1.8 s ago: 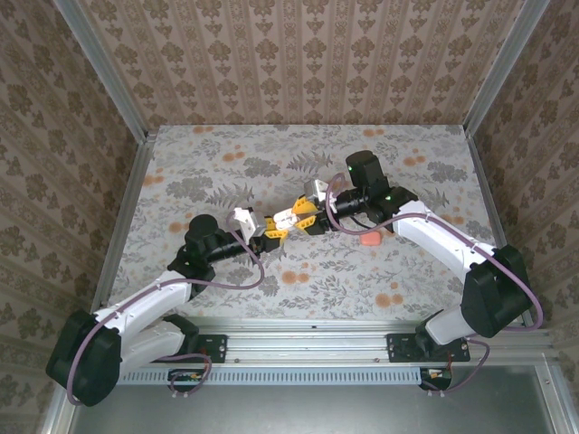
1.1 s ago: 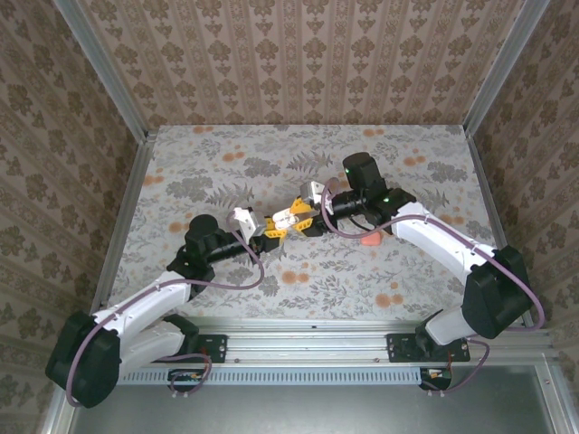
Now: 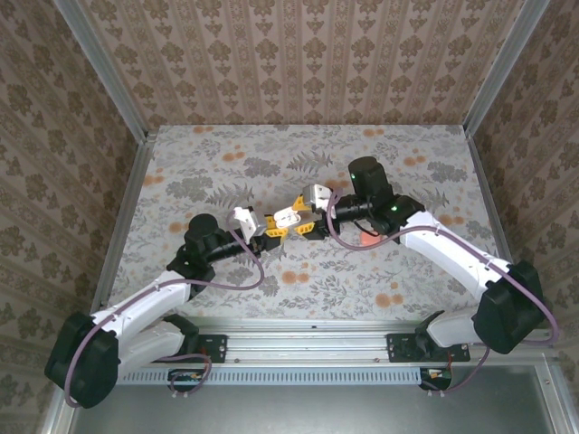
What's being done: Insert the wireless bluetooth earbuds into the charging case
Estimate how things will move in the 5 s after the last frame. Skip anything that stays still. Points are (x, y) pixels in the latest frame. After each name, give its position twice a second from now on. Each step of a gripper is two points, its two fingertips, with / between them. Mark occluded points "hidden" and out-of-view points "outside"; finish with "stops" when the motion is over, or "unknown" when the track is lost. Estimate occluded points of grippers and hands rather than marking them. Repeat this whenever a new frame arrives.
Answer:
robot's right gripper: (294, 228)/(294, 209) (299, 224)/(300, 205) (305, 227)/(306, 211) (298, 228)/(299, 213) (295, 229)/(294, 216) (296, 227)/(296, 216) (298, 224)/(297, 216) (300, 226)/(299, 220) (301, 225)/(299, 214) (299, 224)/(303, 210) (301, 217)/(309, 215)

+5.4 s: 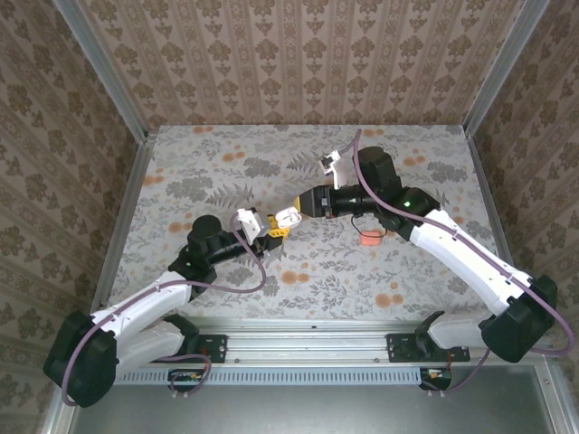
robot's right gripper: (295, 204)/(303, 203) (289, 212)/(297, 211) (284, 214)/(292, 214) (287, 218)/(295, 216) (295, 211)/(304, 208) (297, 223)/(311, 222) (294, 221)/(309, 221) (295, 216)/(310, 217) (300, 213)/(313, 210) (297, 220)/(309, 217) (291, 218)/(298, 217)

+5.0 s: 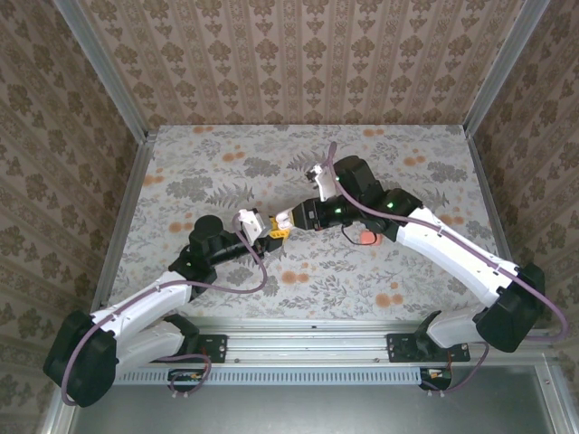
white charging case: (288, 219) (289, 220) (289, 220) (289, 220) (289, 219) (285, 216) (265, 203) (246, 190) (223, 192) (199, 194) (175, 196)
white earbud: hidden (294, 222) (294, 222) (294, 221) (295, 221) (291, 218) (272, 204) (252, 190) hidden hidden hidden
robot's left gripper: (286, 225)/(288, 230) (286, 226)/(289, 231) (287, 226)/(289, 231) (287, 226)/(289, 231) (287, 228)/(289, 233) (285, 223)/(287, 228) (266, 207)/(270, 211) (246, 198)/(250, 201) (203, 197)/(208, 197) (181, 202)/(186, 201) (180, 203)/(185, 202)
robot's right gripper: (291, 218)/(298, 217) (298, 219)/(306, 218) (298, 218)/(305, 217) (298, 220)/(302, 219) (297, 221)/(302, 221) (304, 212)/(315, 210) (310, 211)/(321, 210) (293, 219)/(305, 218) (265, 229)/(277, 224) (236, 222)/(246, 216) (220, 245)/(230, 238)

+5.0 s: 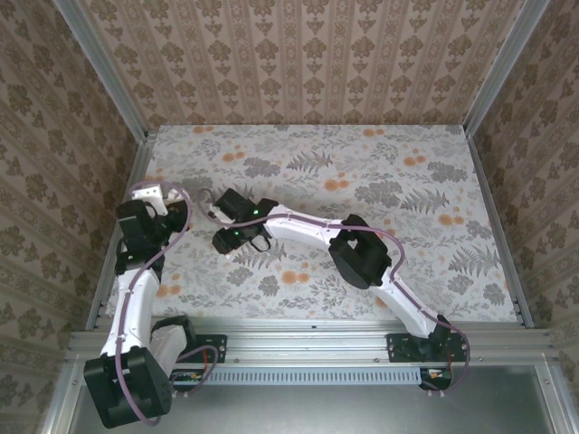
white charging case: (175, 196) (175, 196) (175, 196) (177, 196) (187, 197) (198, 197) (208, 199) (214, 201) (218, 205) stops
white earbud: (229, 257) hidden hidden hidden hidden hidden (314, 269) (314, 269) hidden hidden hidden
robot's left gripper: (180, 203)/(185, 202) (181, 204)/(185, 203) (181, 204)/(185, 203) (181, 204)/(186, 203) (196, 205)/(200, 205) (211, 207)/(215, 207) (211, 206)/(215, 206) (216, 209)/(220, 208) (219, 212)/(223, 212) stops
robot's right gripper: (220, 245)/(230, 238) (219, 254)/(229, 247) (223, 257)/(231, 250) (242, 261)/(248, 256) (291, 264)/(298, 259) (300, 254)/(312, 249) (310, 252)/(320, 243) (318, 263)/(314, 246) (314, 270)/(309, 257) (316, 272)/(310, 262) (316, 272)/(312, 263)

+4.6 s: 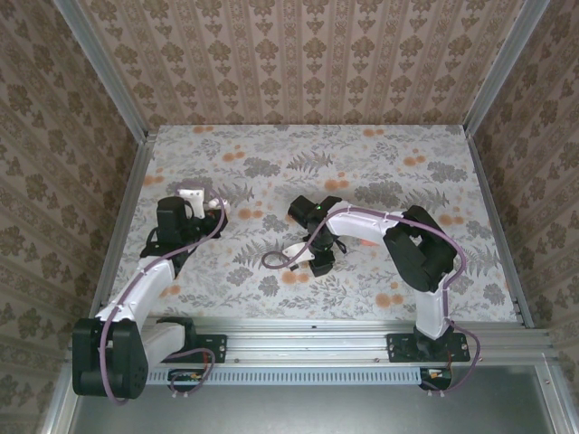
white charging case: (219, 205) (218, 205) (221, 207) (246, 210) (272, 212) (286, 210) (291, 206) stops
white earbud: hidden hidden hidden hidden (312, 217) (312, 209) (305, 202) (294, 203) (289, 205) stops
robot's left gripper: (220, 212)/(225, 212) (221, 213)/(225, 213) (224, 214)/(228, 214) (243, 220)/(247, 221) (274, 222)/(277, 225) (284, 215)/(287, 218) (290, 212)/(293, 216) stops
robot's right gripper: (316, 273)/(311, 262) (315, 271)/(312, 263) (314, 269)/(311, 263) (309, 257)/(310, 251) (309, 231)/(312, 226) (312, 209)/(315, 205) (302, 205)/(305, 201) (289, 208)/(292, 204) stops

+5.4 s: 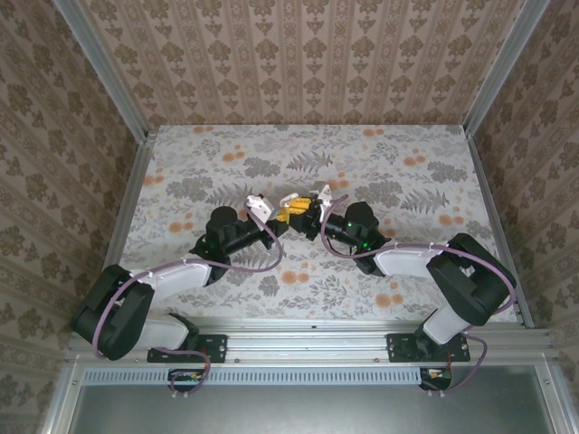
white charging case: (290, 203) (289, 201) (282, 203) (275, 203) stops
white earbud: hidden (294, 203) (287, 203) (279, 203) stops
white earbud: (287, 205) (294, 206) (312, 222) hidden hidden hidden (339, 270) stops
robot's left gripper: (289, 211)/(292, 215) (288, 209)/(291, 213) (279, 210)/(282, 213) (271, 211)/(275, 214) (270, 211)/(274, 214) (269, 212)/(273, 215) (268, 212)/(272, 215) (267, 211)/(272, 214) (267, 211)/(271, 214) (267, 211)/(271, 214) (274, 218)/(277, 221)
robot's right gripper: (285, 208)/(289, 203) (292, 209)/(296, 204) (318, 233)/(323, 230) (335, 257)/(341, 256) (338, 269)/(344, 268) (334, 269)/(347, 269) (338, 256)/(354, 256) (335, 268)/(350, 268) (334, 269)/(346, 269) (335, 269)/(343, 269) (337, 261)/(343, 262)

